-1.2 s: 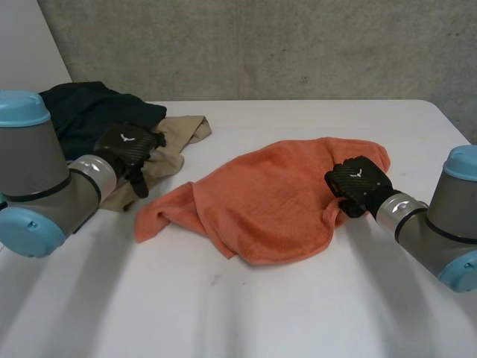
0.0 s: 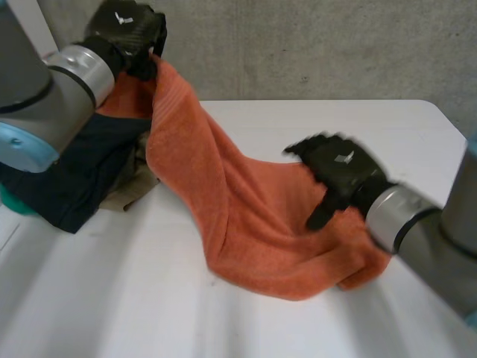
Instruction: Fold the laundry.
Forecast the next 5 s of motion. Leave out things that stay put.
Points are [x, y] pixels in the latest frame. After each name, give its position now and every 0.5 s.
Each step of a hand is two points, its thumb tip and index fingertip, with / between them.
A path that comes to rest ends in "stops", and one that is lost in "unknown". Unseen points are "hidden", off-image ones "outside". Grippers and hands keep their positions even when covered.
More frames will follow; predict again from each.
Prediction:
orange towel: [244, 200] [220, 157] [211, 138] [224, 158] [246, 196] [246, 196] [246, 188] [246, 180] [261, 170] [281, 159] [254, 55]
left black-gloved robot hand: [151, 75]/[158, 57] outside [141, 118]/[142, 88] [141, 130]/[148, 89] [140, 151]/[159, 91] [163, 201]/[186, 157] [165, 210]/[185, 170] [167, 219]/[184, 182] [178, 210]/[192, 180] [192, 197]/[202, 173] [149, 78]/[151, 55]
right black-gloved robot hand: [310, 226]/[285, 151] [304, 155]/[291, 118] [309, 142]/[300, 122] [331, 164]/[313, 134] [349, 199]/[313, 156] [353, 204]/[329, 179] [357, 188]/[344, 168] [361, 172]/[358, 157] outside outside [402, 18]/[401, 6]

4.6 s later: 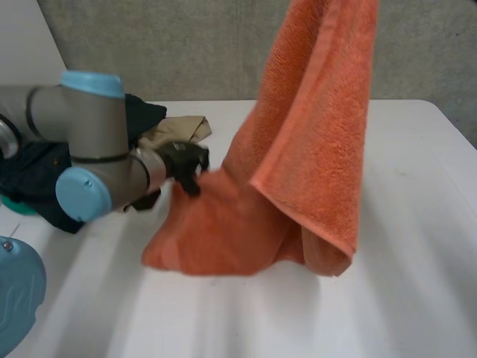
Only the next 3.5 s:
orange towel: [285, 157] [246, 30] [242, 170] [254, 187] [266, 205] [274, 195] [263, 80] [257, 11]
left black-gloved robot hand: [195, 194]/[204, 172] [137, 48]/[138, 26] [171, 231]/[186, 187] [143, 228]/[157, 196] [115, 225]/[129, 204] [93, 222]/[107, 211] outside outside
right black-gloved robot hand: outside [402, 18]/[401, 6] [361, 197]/[359, 184] [399, 201]/[390, 187] [437, 205]/[421, 189] [467, 208]/[446, 191] outside outside

